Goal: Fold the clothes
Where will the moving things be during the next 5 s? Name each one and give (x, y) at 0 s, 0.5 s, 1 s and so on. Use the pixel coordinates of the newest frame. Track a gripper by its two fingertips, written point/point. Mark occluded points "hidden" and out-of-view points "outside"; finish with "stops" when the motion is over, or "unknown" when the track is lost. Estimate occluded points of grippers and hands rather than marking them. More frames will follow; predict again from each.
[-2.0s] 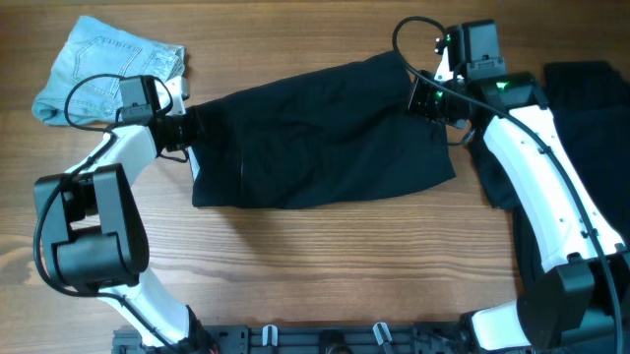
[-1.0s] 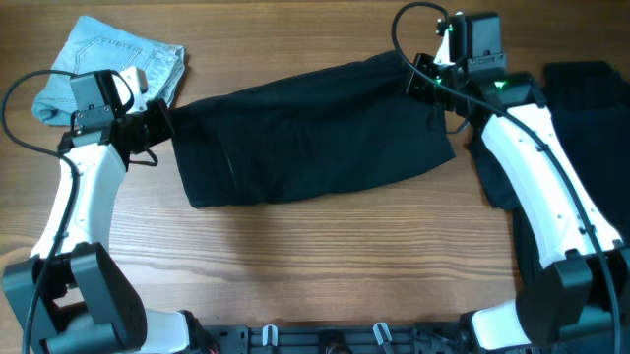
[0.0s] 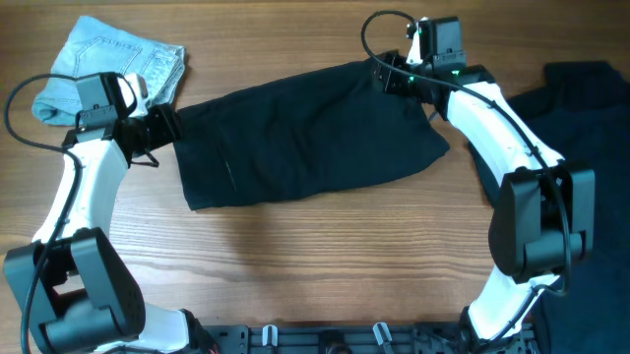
black shorts: (315, 137) (315, 137) (322, 133) (330, 129) (333, 126) (335, 124) (327, 124) (325, 124) (301, 149) (286, 165) (288, 164)
robot's left gripper: (152, 132)/(178, 121) (173, 146)/(189, 139) (180, 152)/(198, 145) (180, 152)/(198, 145) (179, 151)/(198, 143) (186, 153)/(192, 150) (175, 161)/(191, 154) (213, 183)/(234, 174) (204, 220)/(204, 220) (164, 225)/(170, 217) (129, 180)/(148, 168)
robot's right gripper: (374, 74)/(406, 83) (402, 72)/(426, 79) (378, 61)/(398, 67) (384, 65)/(385, 65) (417, 46)/(426, 51) (389, 119)/(392, 120) (390, 185)/(391, 185) (389, 162)/(409, 163) (389, 160)/(409, 161) (364, 91)/(385, 92) (352, 80)/(372, 86)

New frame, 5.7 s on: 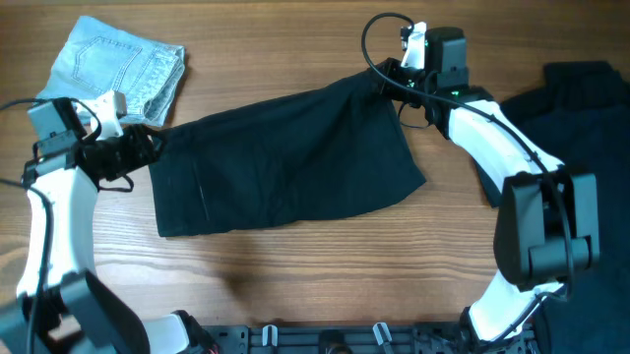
black shorts: (289, 162) (289, 162) (298, 151) (302, 146) (301, 148) (301, 148) (294, 145) (294, 145) (314, 164) (316, 165) (330, 156)
robot's left gripper: (151, 143)/(162, 138) (125, 145)/(137, 136) (136, 135)/(150, 127) (143, 137)/(161, 127) (175, 126)/(192, 121) (178, 137)/(178, 137) (127, 131)/(161, 118) (170, 168)/(187, 159) (181, 185)/(204, 173) (193, 177)/(205, 170) (191, 174)/(205, 166)
robot's right gripper: (369, 72)/(369, 73) (363, 72)/(363, 72) (368, 59)/(368, 60) (383, 52)/(401, 61) (384, 78)/(403, 90) (385, 79)/(402, 90) (385, 81)/(402, 92) (401, 156)/(424, 163) (431, 207)/(440, 210) (401, 94)/(428, 99) (405, 94)/(405, 94)

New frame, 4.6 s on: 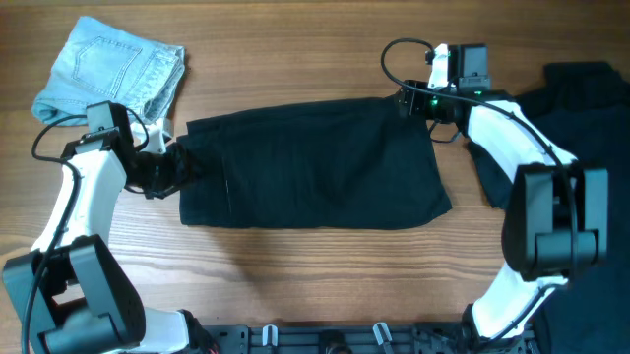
black shorts: (316, 165) (334, 153) (338, 151) (348, 161) (357, 164) (375, 172) (374, 172) (372, 172) (362, 171) (341, 171) (320, 171)
robot's left gripper: (193, 177)/(205, 170) (191, 174)/(205, 166) (201, 159)/(209, 156) (225, 151)/(239, 149) (241, 135)/(248, 134) (223, 137)/(245, 129) (208, 171)/(246, 159) (224, 188)/(259, 178) (278, 180)/(279, 180) (197, 143)/(197, 143) (304, 145)/(306, 145)
robot's right gripper: (396, 97)/(424, 102) (419, 74)/(421, 75) (428, 147)/(434, 150) (451, 189)/(460, 195) (442, 175)/(443, 175) (437, 132)/(445, 136) (466, 121)/(477, 129) (405, 213)/(416, 217) (406, 216)/(413, 219) (407, 181)/(420, 185) (423, 186)/(440, 192)

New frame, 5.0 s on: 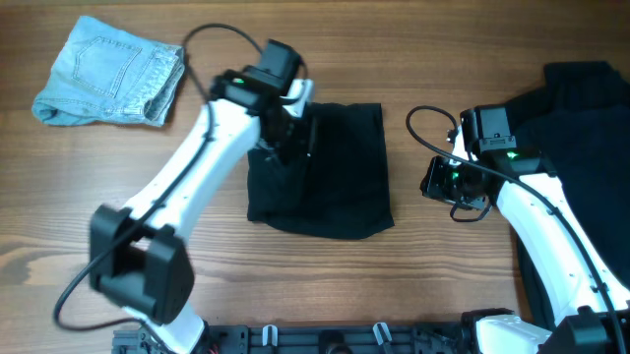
black shorts: (320, 171) (322, 169) (324, 167) (335, 168) (348, 171) (347, 172) (346, 173) (336, 166) (328, 162) (329, 157) (332, 150)
robot's left gripper: (304, 145)/(306, 145) (323, 151)/(347, 152) (260, 127)/(282, 126) (259, 126)/(284, 125) (265, 133)/(282, 132) (294, 203)/(301, 203) (250, 150)/(258, 146) (295, 214)/(304, 213) (233, 183)/(253, 174) (264, 186)/(265, 185) (257, 151)/(282, 127)
robot's right gripper: (423, 186)/(440, 192) (416, 182)/(440, 189) (340, 158)/(355, 159) (376, 165)/(390, 166) (378, 181)/(388, 181) (391, 209)/(396, 211) (391, 173)/(404, 173) (423, 157)/(440, 164) (404, 168)/(421, 170) (401, 166)/(421, 168) (381, 150)/(396, 149)

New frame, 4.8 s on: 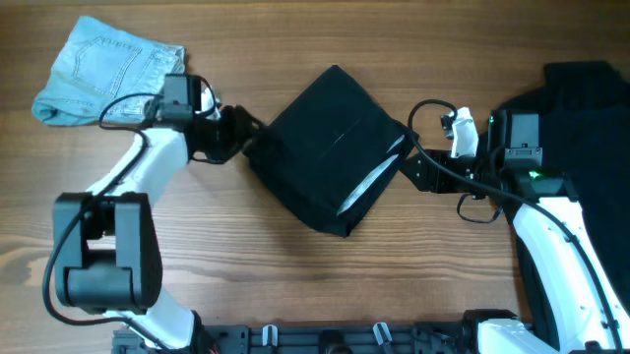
black shorts: (332, 150) (332, 150) (334, 150) (332, 143) (312, 152) (306, 169) (303, 171) (218, 106) (154, 44) (160, 40) (134, 48)
robot's left gripper: (243, 142)/(261, 126) (251, 191)/(278, 167) (280, 200)/(301, 167) (309, 178)/(310, 177) (276, 184)/(277, 183) (252, 208)/(284, 182) (285, 183)/(285, 182) (192, 90)/(193, 89) outside (140, 22)/(141, 20) (81, 84)/(85, 61)
robot's right gripper: (401, 166)/(422, 168) (377, 146)/(378, 147) (381, 161)/(383, 163) (381, 161)/(383, 163) (372, 140)/(374, 141) (341, 155)/(341, 155) (339, 159)/(340, 159) (368, 165)/(368, 165) (369, 163)/(370, 163) stops

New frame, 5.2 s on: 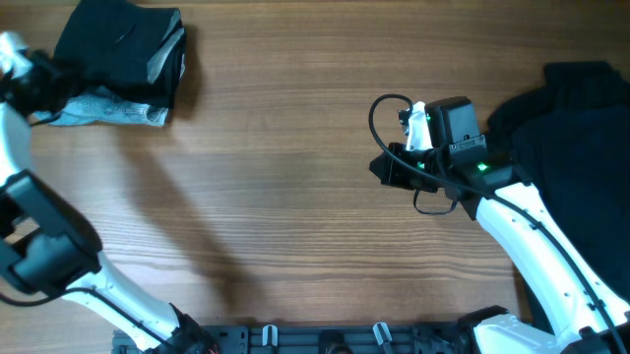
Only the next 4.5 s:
robot's left gripper: (77, 64)/(77, 64) (135, 96)/(135, 96) (107, 108)/(112, 101) (165, 127)/(228, 133) (160, 151)/(224, 157) (159, 151)/(224, 157) (159, 151)/(224, 157) (149, 145)/(216, 150) (163, 175)/(221, 181) (179, 187)/(231, 192)
robot's right gripper: (372, 166)/(374, 167) (374, 168)/(376, 169) (374, 169)/(377, 170) (424, 136)/(472, 127) (440, 154)/(501, 149) (460, 177)/(520, 173) (432, 185)/(484, 176) stops

